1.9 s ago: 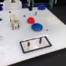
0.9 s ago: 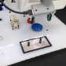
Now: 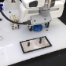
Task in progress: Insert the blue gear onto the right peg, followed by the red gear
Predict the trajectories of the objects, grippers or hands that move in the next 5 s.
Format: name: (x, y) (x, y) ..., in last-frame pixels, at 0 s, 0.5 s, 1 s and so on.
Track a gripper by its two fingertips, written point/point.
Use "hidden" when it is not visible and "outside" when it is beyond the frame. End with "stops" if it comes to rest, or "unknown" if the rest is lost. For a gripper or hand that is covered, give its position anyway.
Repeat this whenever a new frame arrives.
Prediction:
blue gear: (37, 27) (39, 27) (40, 25) (43, 23) (43, 24) (42, 30) (42, 36) (42, 38) (42, 37) (42, 37) (41, 40)
gripper: (26, 33)/(43, 31) (29, 32)/(41, 31) (31, 30)/(42, 28) (33, 26)/(45, 24) (33, 26)/(47, 24) (30, 34)/(45, 33) (30, 42)/(46, 40) (29, 44)/(45, 42) (29, 41)/(45, 40) (29, 43)/(44, 41) (29, 44)/(44, 43)

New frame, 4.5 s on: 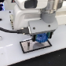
blue gear: (42, 37) (41, 40) (41, 42) stops
gripper: (29, 43)/(44, 41) (29, 44)/(44, 43) (28, 50)/(43, 48) (28, 49)/(43, 48) (27, 44)/(49, 42) (29, 32)/(50, 30) (27, 24)/(46, 22) (23, 20)/(41, 19) (21, 21)/(37, 20) (19, 23)/(34, 22) (19, 24)/(34, 23)

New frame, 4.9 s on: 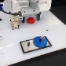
red gear: (31, 20) (31, 20) (31, 20) (33, 18) (35, 16) (37, 15) (40, 16) (43, 20) (45, 26) (44, 32) (42, 36)
gripper: (19, 24)/(34, 23) (19, 24)/(34, 23) (23, 24)/(30, 23) (25, 20)/(32, 20) (26, 18)/(34, 17) (28, 17)/(37, 16) (31, 17)/(40, 16) (35, 20)/(45, 19) (36, 27)/(47, 26) (34, 36)/(46, 34) (30, 40)/(41, 39)

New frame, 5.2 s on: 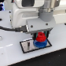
red gear: (41, 37) (41, 37) (41, 36) (41, 36) (41, 37) (42, 36) (42, 35) (42, 36) (42, 36) (43, 35) (42, 36)
gripper: (30, 41)/(41, 40) (30, 40)/(41, 39) (30, 40)/(41, 39) (30, 40)/(41, 39) (30, 41)/(41, 40) (30, 40)/(41, 39) (32, 38)/(43, 37) (31, 40)/(41, 39) (31, 40)/(41, 39) (32, 38)/(43, 37) (31, 40)/(42, 39)

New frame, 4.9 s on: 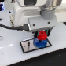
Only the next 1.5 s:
red gear: (42, 35) (41, 38) (41, 39) (41, 40)
gripper: (31, 39)/(42, 38) (30, 42)/(41, 41) (30, 43)/(40, 42) (30, 45)/(40, 44)

